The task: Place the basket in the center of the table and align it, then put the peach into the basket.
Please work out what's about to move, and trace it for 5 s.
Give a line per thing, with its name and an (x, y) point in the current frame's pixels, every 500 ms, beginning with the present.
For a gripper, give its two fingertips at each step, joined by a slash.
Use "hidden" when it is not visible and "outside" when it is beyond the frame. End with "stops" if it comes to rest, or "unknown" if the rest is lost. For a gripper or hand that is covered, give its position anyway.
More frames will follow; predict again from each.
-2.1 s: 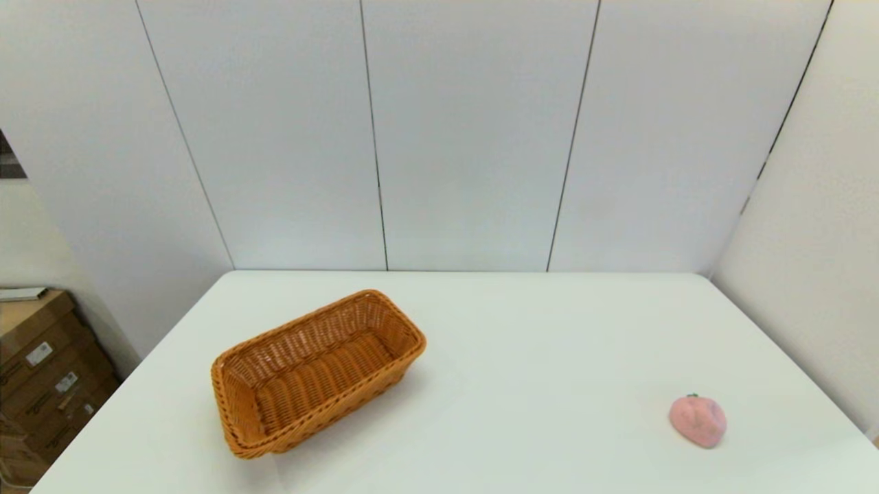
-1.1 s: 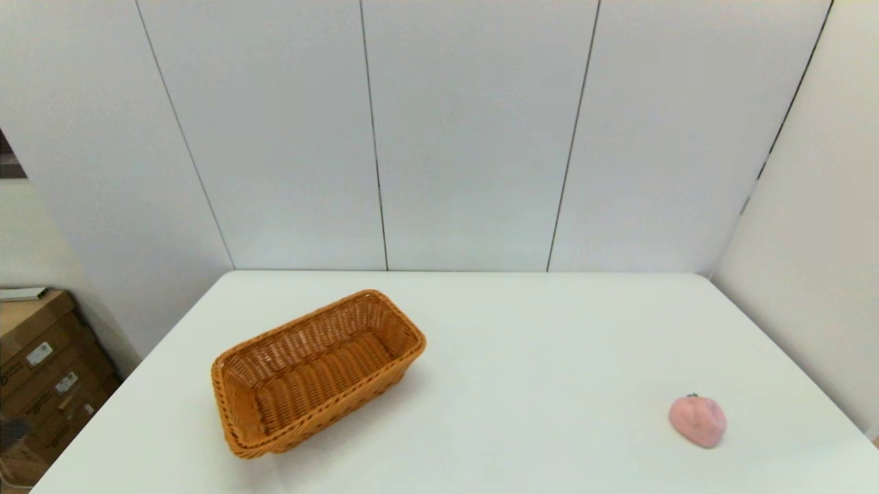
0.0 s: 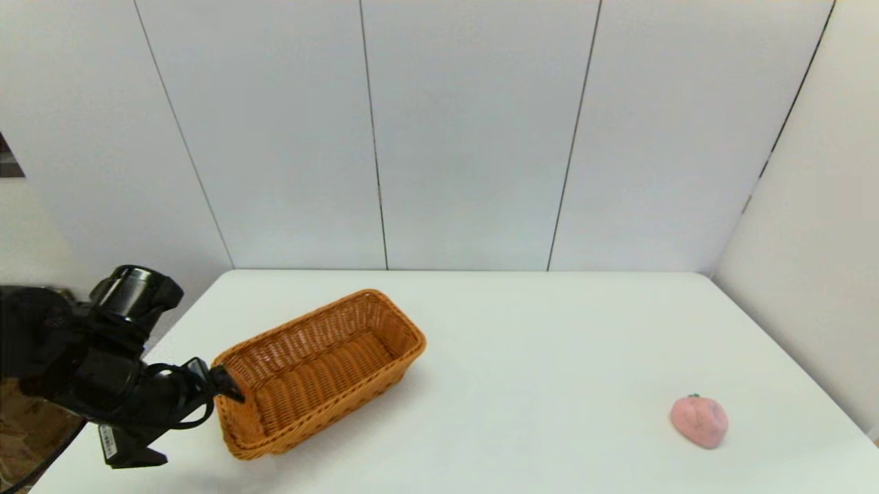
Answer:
brown wicker basket: (319, 372) (319, 372) (319, 372) (344, 350) (409, 348) (478, 380) (485, 409) (481, 416) (479, 419) stops
left gripper: (244, 401)/(168, 460) (277, 377)/(214, 423) (272, 388)/(233, 410) (280, 367)/(256, 379) (324, 356)/(310, 362) (381, 372)/(368, 378) (392, 397)/(380, 401) (392, 404)/(380, 409) (393, 407)/(381, 411) (399, 408)/(375, 415) (406, 409)/(366, 421)

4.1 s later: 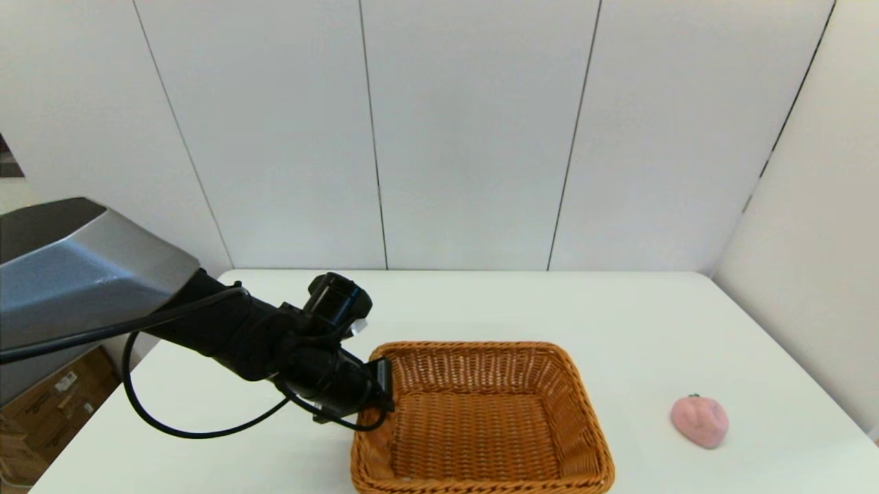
left gripper: (394, 408)/(382, 412) (401, 408)/(373, 417) (407, 402)/(365, 415) (389, 340)/(342, 360) (309, 247)/(255, 273) outside outside outside outside outside outside

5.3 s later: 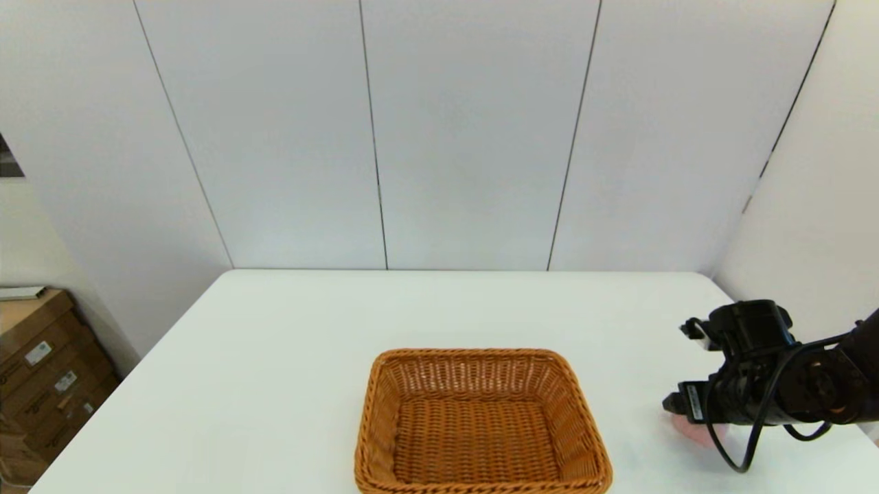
pink peach: (699, 420) (703, 417) (676, 392) (596, 355) (524, 397) (503, 423) (493, 421) stops
right gripper: (662, 405)/(703, 392) (681, 405)/(709, 396) (661, 380)/(684, 372) (586, 341)/(612, 336) (512, 379)/(545, 369) (504, 375)/(553, 364) (594, 314)/(656, 310) (700, 313)/(784, 305) outside outside outside

